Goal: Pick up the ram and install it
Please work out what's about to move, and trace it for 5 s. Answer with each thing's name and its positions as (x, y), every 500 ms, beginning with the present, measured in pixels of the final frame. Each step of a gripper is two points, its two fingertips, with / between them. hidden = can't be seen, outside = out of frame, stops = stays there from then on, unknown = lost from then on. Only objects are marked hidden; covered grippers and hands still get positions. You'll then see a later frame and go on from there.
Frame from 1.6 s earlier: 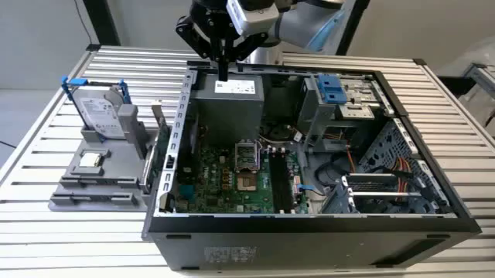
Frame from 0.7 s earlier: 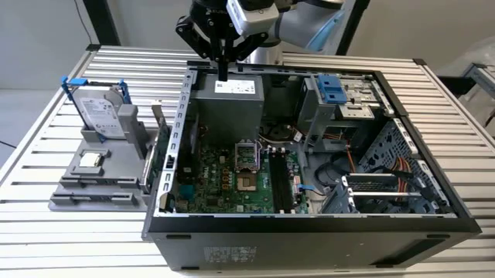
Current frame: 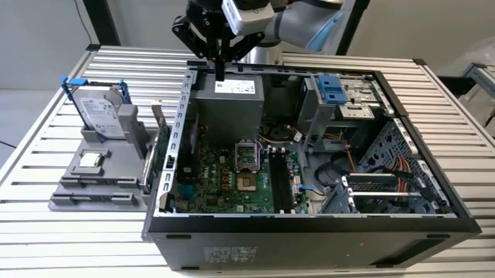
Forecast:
gripper: (221, 77)/(221, 77) (217, 77)/(217, 77) (214, 77)/(214, 77) (211, 77)/(211, 77) (207, 77)/(207, 77) (204, 77)/(204, 77) (201, 77)/(201, 77) (198, 77)/(198, 77) (194, 76)/(194, 76) (191, 76)/(191, 76) (188, 76)/(188, 76)

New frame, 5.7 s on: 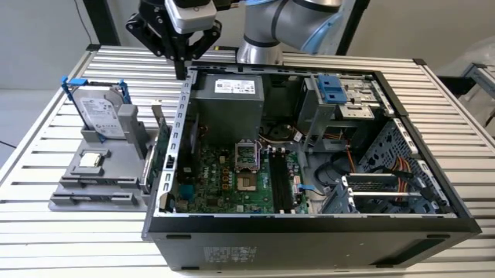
gripper: (183, 76)/(183, 76) (179, 76)/(179, 76) (175, 76)/(175, 76) (172, 76)/(172, 76) (169, 75)/(169, 75) (166, 75)/(166, 75) (163, 74)/(163, 74) (160, 74)/(160, 74) (157, 73)/(157, 73) (154, 73)/(154, 73) (152, 72)/(152, 72)

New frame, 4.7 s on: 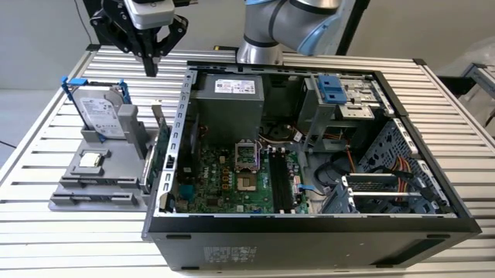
gripper: (153, 73)/(153, 73) (151, 72)/(151, 72) (148, 72)/(148, 72) (144, 71)/(144, 71) (140, 71)/(140, 71) (136, 71)/(136, 71) (134, 71)/(134, 71) (132, 71)/(132, 71) (130, 71)/(130, 71) (128, 71)/(128, 71) (126, 71)/(126, 71)

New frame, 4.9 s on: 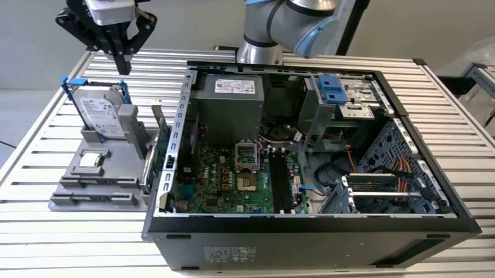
gripper: (126, 71)/(126, 71) (124, 70)/(124, 70) (121, 70)/(121, 70) (118, 70)/(118, 70) (114, 70)/(114, 70) (109, 70)/(109, 70) (105, 70)/(105, 70) (100, 70)/(100, 70) (96, 69)/(96, 69) (92, 69)/(92, 69) (88, 69)/(88, 69)

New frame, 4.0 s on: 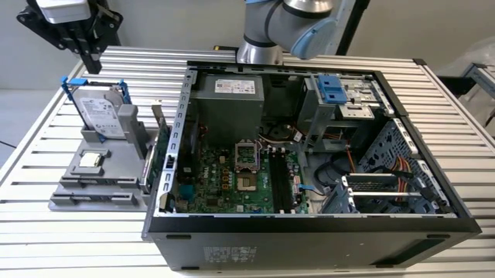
gripper: (96, 69)/(96, 69) (92, 69)/(92, 69) (88, 69)/(88, 69) (85, 69)/(85, 69) (82, 69)/(82, 69) (81, 69)/(81, 69) (81, 69)/(81, 69) (80, 70)/(80, 70) (79, 73)/(79, 73) (78, 75)/(78, 75) (77, 76)/(77, 76)

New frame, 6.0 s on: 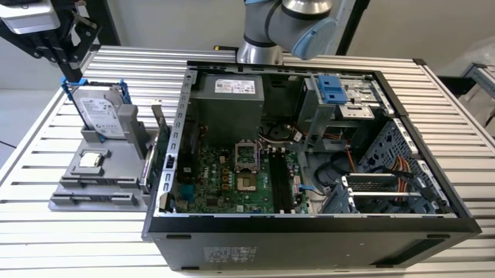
gripper: (75, 78)/(75, 78) (75, 78)/(75, 78) (75, 79)/(75, 79) (74, 81)/(74, 81) (72, 83)/(72, 83) (71, 85)/(71, 85) (70, 88)/(70, 88) (68, 90)/(68, 90) (66, 93)/(66, 93) (65, 96)/(65, 96) (63, 98)/(63, 98)

